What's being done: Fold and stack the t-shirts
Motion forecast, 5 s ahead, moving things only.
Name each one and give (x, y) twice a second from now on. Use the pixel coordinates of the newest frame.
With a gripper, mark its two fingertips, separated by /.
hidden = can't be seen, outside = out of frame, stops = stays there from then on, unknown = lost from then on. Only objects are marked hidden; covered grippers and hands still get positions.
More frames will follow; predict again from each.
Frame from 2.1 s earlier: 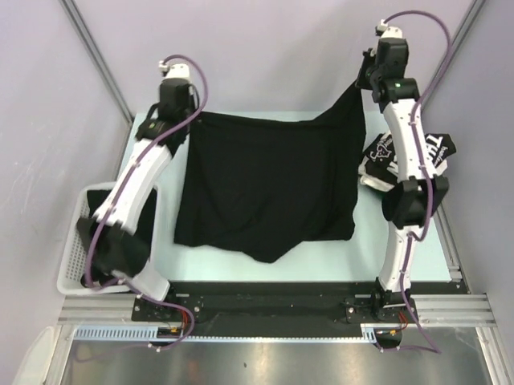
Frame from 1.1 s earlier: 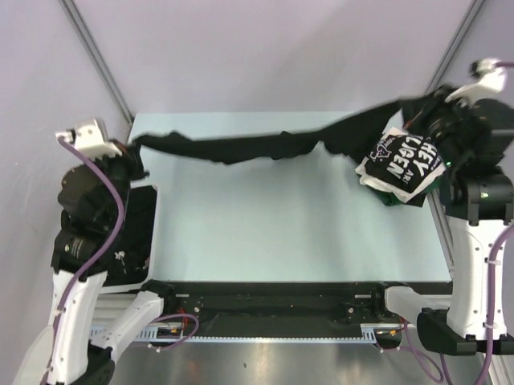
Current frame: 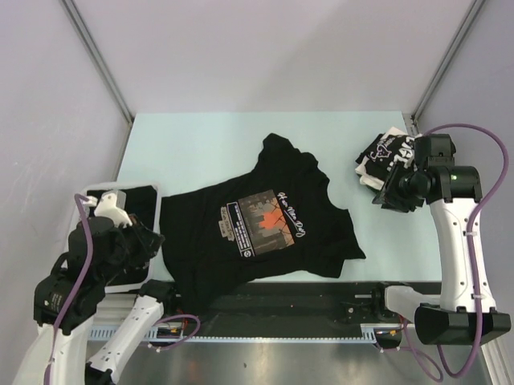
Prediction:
black t-shirt with orange leaf print: (259, 225) (259, 225) (259, 225) (259, 225) (259, 225) (259, 224) (267, 215) (277, 204) (284, 201) stops
robot's left gripper: (160, 235)/(162, 235) (169, 215)/(171, 214) (166, 206)/(169, 205) (168, 205)/(171, 204) (169, 205)/(172, 204) (167, 205)/(170, 205) (165, 211)/(168, 210) (164, 212)/(167, 211) (170, 209)/(172, 209) (189, 199)/(194, 198) (188, 162)/(203, 160)
robot's right gripper: (374, 201)/(382, 205) (351, 173)/(360, 177) (320, 153)/(329, 155) (317, 162)/(325, 163) (312, 161)/(319, 162) (314, 161)/(314, 161) (311, 148)/(311, 148) (338, 133)/(338, 133) (340, 131)/(341, 132) (339, 91)/(343, 92) (335, 101)/(341, 101)

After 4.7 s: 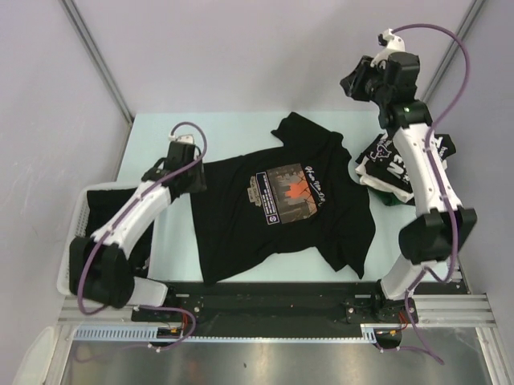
black t-shirt with orange leaf print: (284, 201) (284, 201) (284, 201) (284, 201) (279, 198) (274, 195) stops
robot's left gripper: (189, 186)/(202, 184) (186, 162)/(201, 159) (186, 173)/(200, 170) (188, 170)/(194, 168) (188, 162)/(188, 162) (179, 151)/(179, 151) (177, 150)/(177, 149) (177, 135)/(181, 133) (202, 180)/(208, 178) (203, 187)/(210, 186) (201, 181)/(210, 180)
robot's right gripper: (341, 82)/(346, 83) (338, 116)/(343, 117) (347, 118)/(353, 118) (347, 123)/(354, 123) (349, 126)/(355, 126) (348, 127)/(355, 128) (349, 129)/(355, 129) (351, 149)/(358, 149) (347, 214)/(354, 215) (331, 254)/(338, 254) (325, 263)/(333, 261)

